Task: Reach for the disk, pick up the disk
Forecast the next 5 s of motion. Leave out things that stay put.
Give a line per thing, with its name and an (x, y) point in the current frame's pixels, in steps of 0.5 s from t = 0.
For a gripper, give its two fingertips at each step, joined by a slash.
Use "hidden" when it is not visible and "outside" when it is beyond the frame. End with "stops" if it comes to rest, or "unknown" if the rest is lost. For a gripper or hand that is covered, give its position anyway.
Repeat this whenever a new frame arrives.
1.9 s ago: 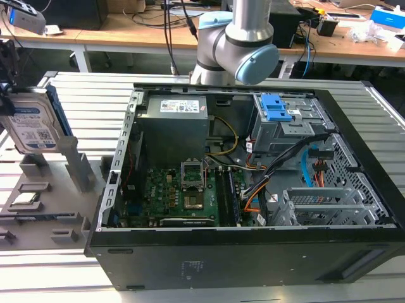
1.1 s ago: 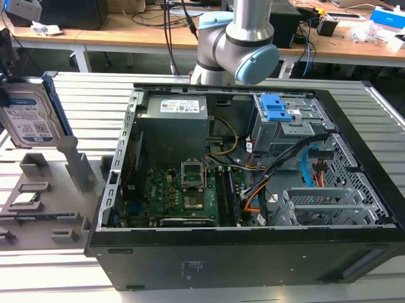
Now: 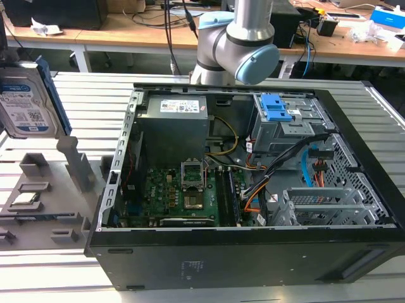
hard disk in blue caddy: (28, 100) (25, 92) (21, 84) (17, 75) (14, 68) (11, 62) (9, 56) (6, 50) (4, 44) (11, 43) (20, 43)
gripper: (1, 78)/outside outside outside outside outside outside outside outside outside outside outside

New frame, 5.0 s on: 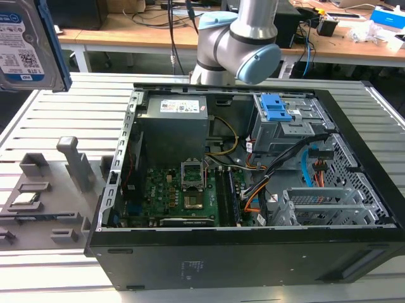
hard disk in blue caddy: (20, 43) (31, 43) (49, 43) (63, 43) (76, 43) (89, 44) (102, 44) (117, 44) (133, 44) (147, 44) (162, 44)
gripper: outside outside (15, 11)/(5, 18) (34, 12)/(26, 19) (50, 12)/(43, 19) (65, 12)/(58, 19) (80, 13)/(74, 20) (95, 13)/(90, 20) (110, 14)/(106, 21) (126, 14)/(123, 21) (141, 15)/(139, 21)

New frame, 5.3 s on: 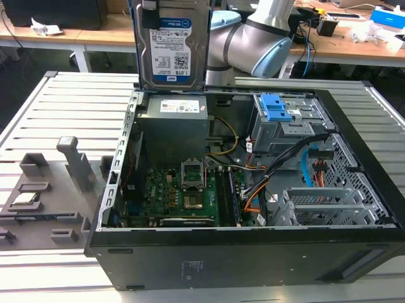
hard disk in blue caddy: (172, 45) (185, 45) (202, 45) (218, 45) (232, 45) (245, 45) (258, 46) (269, 46) (282, 46) (294, 46) (306, 47)
gripper: (152, 15)/(150, 22) (169, 15)/(169, 22) (186, 16)/(186, 23) (203, 17)/(204, 23) (216, 17)/(218, 24) (229, 18)/(231, 24) (243, 18)/(247, 25) (255, 18)/(259, 25) (268, 19)/(272, 25) (283, 19)/(288, 26) (296, 20)/(302, 26)

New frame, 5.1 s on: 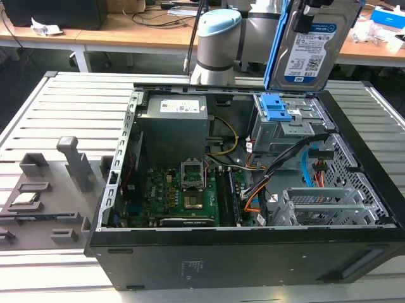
hard disk in blue caddy: (309, 47) (317, 47) (322, 48) (325, 50) (327, 52) (329, 54) (333, 58) (337, 63) (340, 67) (344, 71) (349, 78)
gripper: (298, 20)/(304, 27) (309, 20)/(315, 27) (312, 20)/(318, 27) (313, 21)/(319, 28) (316, 25)/(323, 32) (319, 28)/(326, 35) (323, 32)/(331, 40) (326, 35)/(334, 43) (329, 39)/(338, 48) (333, 43)/(342, 52) (338, 49)/(348, 58)

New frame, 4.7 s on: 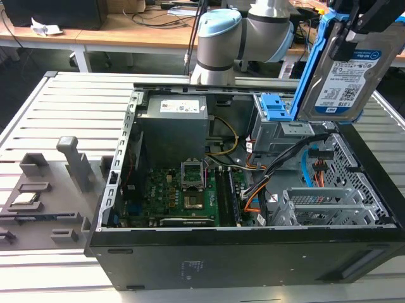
hard disk in blue caddy: (345, 73) (350, 79) (354, 84) (358, 90) (362, 94) (365, 99) (369, 104) (373, 109) (376, 114) (380, 119) (383, 124)
gripper: (335, 45)/(344, 54) (339, 50)/(349, 60) (343, 55)/(354, 65) (348, 59)/(359, 70) (351, 63)/(363, 75) (355, 68)/(367, 79) (359, 72)/(371, 84) (363, 76)/(377, 90) (368, 81)/(382, 95) (371, 85)/(386, 100) (375, 90)/(390, 105)

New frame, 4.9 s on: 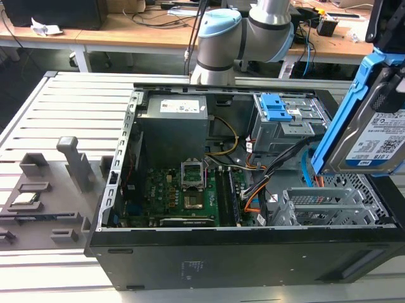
hard disk in blue caddy: (382, 123) (386, 129) (390, 135) (393, 140) (389, 140) (385, 140) (379, 142) (374, 146) (368, 150) (363, 154) (358, 158)
gripper: (374, 89)/(389, 104) (378, 93)/(394, 109) (383, 98)/(399, 115) (387, 106)/(404, 123) (383, 107)/(399, 124) (378, 105)/(391, 123) (376, 111)/(388, 130) (365, 119)/(377, 138) (352, 127)/(363, 146) (345, 130)/(355, 148) (351, 133)/(361, 151)

